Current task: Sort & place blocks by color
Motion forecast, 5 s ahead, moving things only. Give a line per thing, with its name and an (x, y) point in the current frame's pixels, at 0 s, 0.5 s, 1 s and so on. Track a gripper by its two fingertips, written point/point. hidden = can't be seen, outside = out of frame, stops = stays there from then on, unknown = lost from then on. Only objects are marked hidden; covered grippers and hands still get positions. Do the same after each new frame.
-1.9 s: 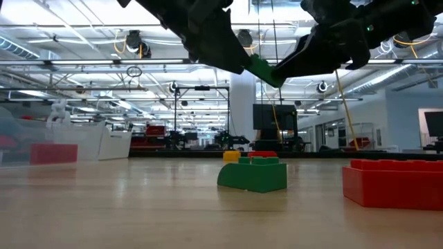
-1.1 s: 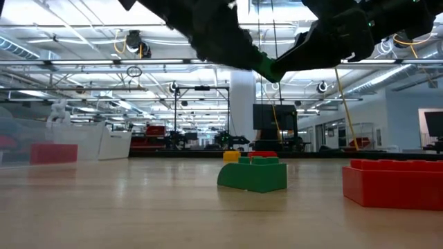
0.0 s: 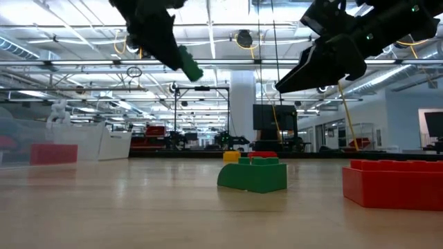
flat green brick: (189, 63) (124, 78) (85, 81) (92, 89) (98, 99) hidden hidden hidden hidden hidden hidden
robot's left gripper: (179, 70)/(182, 69) (112, 80)/(116, 81) (72, 78)/(76, 81) (86, 84)/(92, 89) (94, 99)/(103, 103) (96, 103)/(106, 106) (120, 102)/(135, 104) (171, 104)/(185, 101) (199, 124)/(216, 123) (214, 117)/(230, 111) (215, 83)/(231, 78)
robot's right gripper: (281, 89)/(278, 88) (280, 87)/(278, 86) (279, 86)/(278, 86) (278, 83)/(276, 84) (278, 84)/(277, 84) (279, 85)/(277, 85) (278, 85)/(277, 85) (278, 84)/(276, 84) (278, 84)/(276, 84) (275, 77)/(273, 77) (275, 65)/(274, 67)

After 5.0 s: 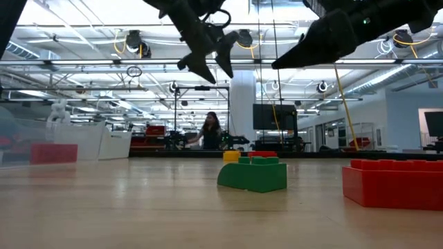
yellow brick: (232, 156) (232, 156) (232, 156) (232, 156) (231, 156) (230, 156) (228, 156) (228, 157) (223, 153) (216, 114) (205, 74)
robot's left gripper: (215, 83)/(231, 78) (218, 101)/(234, 99) (224, 128)/(241, 126) (219, 141)/(237, 139) (219, 142)/(236, 141) (219, 148)/(237, 148) (210, 154)/(227, 155) (214, 152)/(229, 155) (211, 151)/(218, 153) (216, 110)/(222, 109) (189, 71)/(194, 70)
robot's right gripper: (275, 65)/(274, 67) (286, 46)/(285, 50) (293, 55)/(290, 58) (292, 55)/(290, 58) (292, 53)/(289, 56) (292, 53)/(289, 56) (292, 53)/(289, 56) (292, 54)/(289, 57) (293, 56)/(290, 58) (294, 56)/(291, 59) (297, 61)/(294, 64)

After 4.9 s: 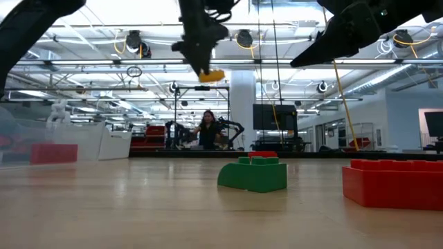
yellow brick: (211, 76) (179, 67) (132, 51) (82, 33) hidden hidden hidden hidden hidden hidden hidden
robot's left gripper: (199, 75)/(205, 74) (169, 64)/(173, 62) (126, 50)/(130, 46) (58, 34)/(60, 25) outside outside outside outside (52, 83)/(49, 71) (104, 85)/(111, 77) (85, 137)/(95, 142)
robot's right gripper: (296, 60)/(293, 63) (303, 67)/(299, 70) (302, 63)/(299, 67) (302, 62)/(299, 67) (302, 63)/(298, 67) (297, 69)/(295, 70) (297, 68)/(295, 70) (297, 68)/(295, 71) (301, 89)/(300, 91) (303, 89)/(301, 92) (296, 78)/(294, 84)

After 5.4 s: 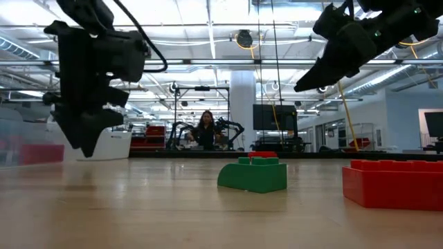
flat red brick: (262, 156) (262, 156) (262, 156) (262, 156) (262, 156) (262, 156) (262, 156) (262, 156) (262, 156) (262, 146) (260, 129)
robot's left gripper: (72, 148)/(83, 156) (116, 120)/(127, 120) (101, 96)/(109, 74) outside outside (161, 77)/(162, 76) (234, 80)/(241, 78) (239, 91)/(245, 87) (222, 73)/(227, 69) (206, 77)/(211, 74) (203, 83)/(207, 78)
robot's right gripper: (299, 82)/(297, 87) (299, 83)/(297, 88) (301, 82)/(298, 88) (300, 81)/(297, 87) (300, 81)/(297, 87) (297, 86)/(296, 90) (286, 126)/(284, 120) (276, 139)/(272, 133) (269, 148)/(265, 143) (272, 164)/(269, 160) (268, 133)/(267, 132)

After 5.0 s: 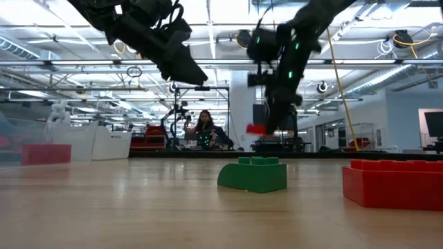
flat red brick: (260, 129) (245, 85) (232, 50) (229, 54) (227, 57) (224, 59) (197, 70) (132, 84) (80, 94) hidden hidden
robot's left gripper: (203, 83)/(207, 78) (219, 55)/(220, 49) (223, 53)/(224, 48) (224, 54)/(227, 49) (222, 59)/(224, 57) (222, 59)/(224, 57) (197, 68)/(200, 68) (122, 89)/(126, 88) (63, 95)/(67, 95) (50, 96)/(65, 98) (131, 61)/(138, 47)
robot's right gripper: (268, 133)/(267, 132) (246, 63)/(245, 63) (236, 54)/(236, 54) (232, 64)/(232, 63) (232, 63)/(232, 63) (231, 61)/(232, 61) (255, 85)/(256, 82) (281, 126)/(281, 120) (294, 122)/(294, 117) (303, 62)/(301, 66) (371, 112)/(361, 117)

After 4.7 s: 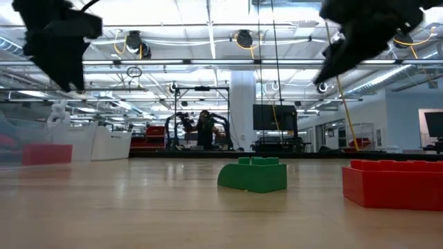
small red brick: hidden hidden hidden hidden hidden (392, 167) (392, 167) (392, 167) (361, 145) (283, 75) (243, 44)
robot's left gripper: (69, 93)/(82, 91) (167, 21)/(169, 1) (185, 31)/(192, 17) (191, 39)/(199, 27) (191, 39)/(199, 27) (192, 38)/(200, 26) (191, 38)/(199, 26) (192, 38)/(200, 24) (193, 38)/(200, 24) (205, 31)/(207, 22) (230, 35)/(231, 28)
robot's right gripper: (325, 74)/(317, 81) (439, 109)/(412, 119) outside outside outside (404, 148)/(404, 148) (424, 147)/(396, 145) (431, 179)/(370, 166) (389, 162)/(370, 158) (256, 51)/(254, 52) (240, 49)/(240, 48)

